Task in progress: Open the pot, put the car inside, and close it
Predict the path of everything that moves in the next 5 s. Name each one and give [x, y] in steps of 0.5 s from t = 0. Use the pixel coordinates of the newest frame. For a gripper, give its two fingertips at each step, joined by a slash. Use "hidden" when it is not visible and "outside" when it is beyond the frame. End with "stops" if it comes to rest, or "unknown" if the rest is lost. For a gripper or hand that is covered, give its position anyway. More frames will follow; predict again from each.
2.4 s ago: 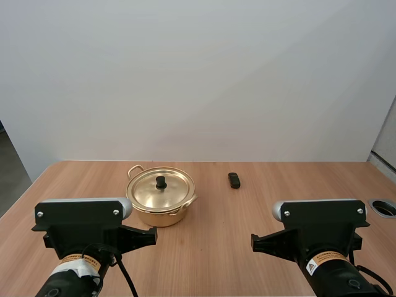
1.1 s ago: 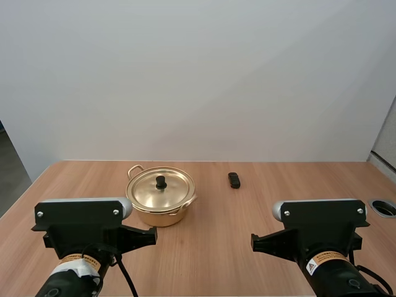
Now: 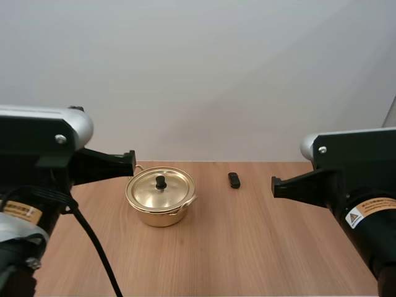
gold pot lid with black knob: [160, 189] [160, 189] [160, 189] [160, 189] [160, 189] [160, 189] [166, 172] [160, 80] [123, 19] [104, 2] [105, 8]
robot's left gripper: [75, 112]/[75, 112] [122, 79]/[122, 79] [138, 115]/[165, 127] [151, 159]/[175, 165] [150, 165]/[172, 172] [150, 176]/[170, 183] [159, 173]/[168, 176] [160, 72]/[172, 74] outside outside outside
robot's right gripper: [320, 151]/[320, 151] [275, 172]/[275, 172] [275, 172]/[275, 172] [279, 172]/[279, 172] [280, 173]/[280, 173] [282, 173]/[282, 173] [282, 175]/[282, 175] [270, 154]/[277, 152] [238, 130]/[267, 125] [234, 145]/[253, 139] [230, 159]/[252, 154]

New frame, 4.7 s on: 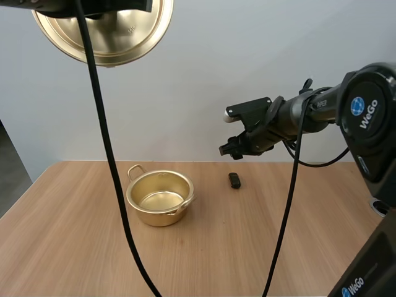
gold pot lid with black knob: [103, 3] [107, 12] [111, 17] [114, 18] [118, 18] [121, 17] [123, 32] [125, 66] [130, 101] [144, 144] [159, 186]
small black toy car: [234, 180] [234, 180] [234, 180] [234, 180] [230, 170] [195, 169] [155, 190] [161, 195] [166, 199] hidden hidden
robot's left gripper: outside outside/[113, 3] [93, 3]/[116, 9] [99, 3]/[121, 8] [99, 3]/[121, 8] [104, 0]/[126, 5] [104, 3]/[126, 8] [100, 6]/[122, 11] [125, 115]/[139, 120] [150, 158]/[158, 164] [157, 178]/[164, 182]
robot's right gripper: [232, 152]/[254, 147] [225, 158]/[246, 156] [224, 171]/[244, 168] [226, 178]/[245, 175] [229, 172]/[240, 170] [187, 168]/[197, 166] [143, 197]/[151, 190] [164, 182]/[164, 181] [231, 126]/[231, 126] [279, 117]/[279, 117] [281, 120]/[281, 120]

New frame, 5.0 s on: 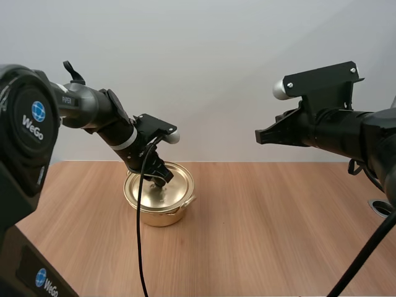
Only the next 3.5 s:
robot's left gripper: [157, 178]/[164, 182] [158, 181]/[165, 186] [144, 153]/[167, 163] [147, 132]/[176, 141] [101, 181]/[138, 185] [111, 208]/[149, 214] [109, 212]/[147, 212] [128, 211]/[128, 211]
robot's right gripper: [281, 120]/[281, 120] [279, 122]/[279, 122] [278, 128]/[278, 128] [251, 136]/[251, 136] [239, 145]/[239, 145] [250, 164]/[250, 164] [300, 170]/[300, 170] [274, 203]/[274, 203]

